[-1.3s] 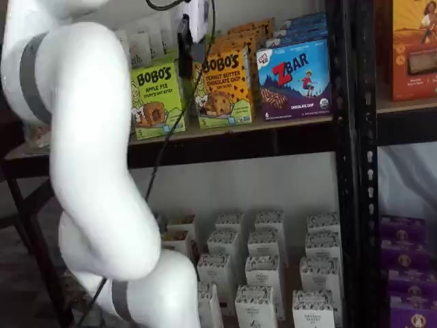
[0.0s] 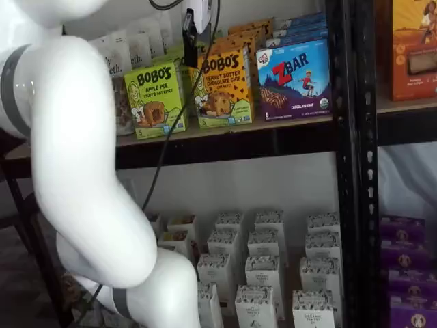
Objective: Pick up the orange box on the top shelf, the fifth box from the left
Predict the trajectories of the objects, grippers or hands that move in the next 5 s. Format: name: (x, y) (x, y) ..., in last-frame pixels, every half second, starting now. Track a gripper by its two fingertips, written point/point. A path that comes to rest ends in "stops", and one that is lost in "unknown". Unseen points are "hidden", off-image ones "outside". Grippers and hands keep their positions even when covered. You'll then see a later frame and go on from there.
gripper: (193, 64)/(205, 41) (200, 59)/(211, 39) (206, 58)/(216, 38) (211, 63)/(220, 44) (210, 67)/(219, 51) (205, 72)/(215, 60) (203, 78)/(213, 66) stops

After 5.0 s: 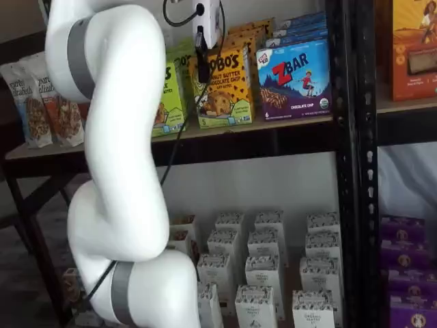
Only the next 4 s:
orange Bobo's peanut butter chocolate chip box: (223, 87) (223, 87) (223, 87) (222, 87) (222, 87) (221, 86) (216, 83) (209, 79) (202, 83)
gripper: (206, 79)/(213, 68) (206, 79)/(213, 68) (207, 79)/(212, 71) (207, 80)/(212, 73) (207, 80)/(212, 73) (207, 80)/(212, 74) (204, 75)/(208, 70) (194, 70)/(199, 65) (185, 75)/(191, 69)

